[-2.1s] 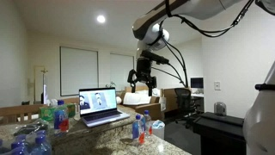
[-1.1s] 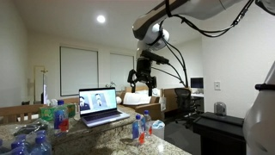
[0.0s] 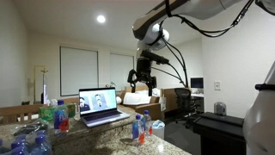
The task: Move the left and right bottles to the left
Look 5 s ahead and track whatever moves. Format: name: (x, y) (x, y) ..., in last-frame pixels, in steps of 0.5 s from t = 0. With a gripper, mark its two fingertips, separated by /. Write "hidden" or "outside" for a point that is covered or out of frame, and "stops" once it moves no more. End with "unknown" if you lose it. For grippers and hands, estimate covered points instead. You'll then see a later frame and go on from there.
gripper: (150, 96)/(134, 94) (150, 95)/(135, 93) (148, 94)/(136, 96) (142, 99)/(131, 102) (141, 98)/(130, 102) (141, 103)/(131, 107) (141, 104)/(132, 109) (141, 105)/(131, 110) (138, 110)/(128, 115) (135, 113)/(125, 118) (138, 113)/(128, 118)

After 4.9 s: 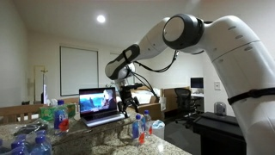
Fiji water bottle with blue cap: (138, 130) (138, 130) (138, 130) (139, 130) (140, 130) (142, 130) (127, 122) (112, 127) (96, 135) (81, 143) (79, 148)
gripper: (138, 113)/(127, 118) (142, 114)/(131, 117) (145, 116)/(134, 119) (142, 119)/(135, 122) (140, 119)/(136, 120) (143, 118)/(139, 119) (133, 109)/(128, 110) (105, 113)/(100, 115) (88, 123)/(83, 125) (83, 127)/(76, 130) (81, 133)/(74, 135)

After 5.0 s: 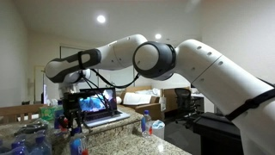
Fiji water bottle with blue cap: (79, 148) (73, 149) (71, 145) (69, 141) (78, 141) (81, 147) (80, 147) (82, 146) stops
gripper: (81, 133)/(74, 135) (74, 134)/(67, 137) (66, 135)/(58, 138) (71, 123)/(63, 125) (81, 124)/(73, 126) (83, 131)/(76, 134) (82, 131)/(74, 134) (89, 127)/(73, 133) (93, 124)/(73, 130) (115, 113)/(98, 118) (137, 105)/(125, 110)

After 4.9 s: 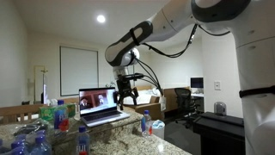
gripper: (135, 106)/(123, 110) (139, 105)/(127, 109) (145, 103)/(133, 107) (155, 96)/(144, 99) (161, 100)/(151, 101) (160, 102)/(151, 103) (159, 101)/(151, 103) (158, 101)/(150, 103) (148, 106)/(141, 108) (149, 112)/(141, 115) (144, 118)/(138, 120)

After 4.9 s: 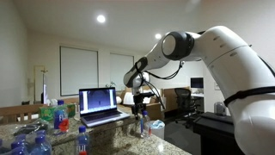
gripper: (144, 117)/(138, 120) (142, 115)/(136, 117) (146, 116)/(136, 118) (146, 118)/(139, 119) (145, 117)/(143, 117) (148, 116)/(144, 116) (150, 115)/(141, 117) (150, 116)/(140, 118) (149, 119)/(145, 120) (147, 120)/(146, 120) (150, 118)/(143, 120)

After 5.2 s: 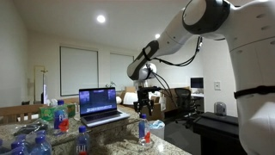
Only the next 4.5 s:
Fiji water bottle with blue cap: (144, 130) (144, 130) (144, 130) (142, 129) (137, 128) (131, 128) (125, 127) (115, 132) (104, 136) (95, 139)
gripper: (150, 116)/(142, 118) (149, 115)/(141, 116) (147, 116)/(143, 117) (145, 115)/(141, 116) (138, 109)/(134, 111) (130, 107)/(126, 108) (125, 111)/(121, 114) (124, 112)/(121, 115) (116, 115)/(113, 118) (93, 123)/(87, 127)

